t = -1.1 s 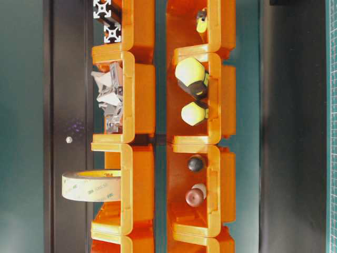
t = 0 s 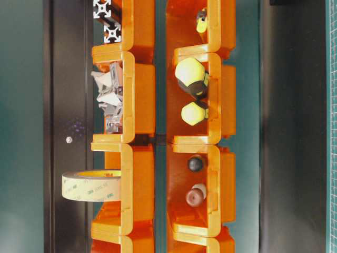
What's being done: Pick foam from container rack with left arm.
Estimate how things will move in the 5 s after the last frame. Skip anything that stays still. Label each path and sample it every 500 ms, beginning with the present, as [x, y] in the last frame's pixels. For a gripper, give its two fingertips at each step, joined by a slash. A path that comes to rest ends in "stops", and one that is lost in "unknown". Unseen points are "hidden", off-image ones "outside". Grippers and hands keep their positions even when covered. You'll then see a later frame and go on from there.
roll of 3M foam tape: [99, 186] [99, 186] [99, 185] [96, 183] [98, 179] [166, 190] [234, 201] [288, 209] [284, 208] hidden hidden
black gripper: outside [4, 207]/[43, 229] [25, 178]/[72, 206] [52, 154]/[85, 188] [65, 157]/[76, 172] [148, 189]/[154, 201] [230, 221]/[232, 230] [295, 245]/[293, 252] [291, 243]/[288, 252] [275, 246]/[268, 252] [223, 245]/[219, 252]

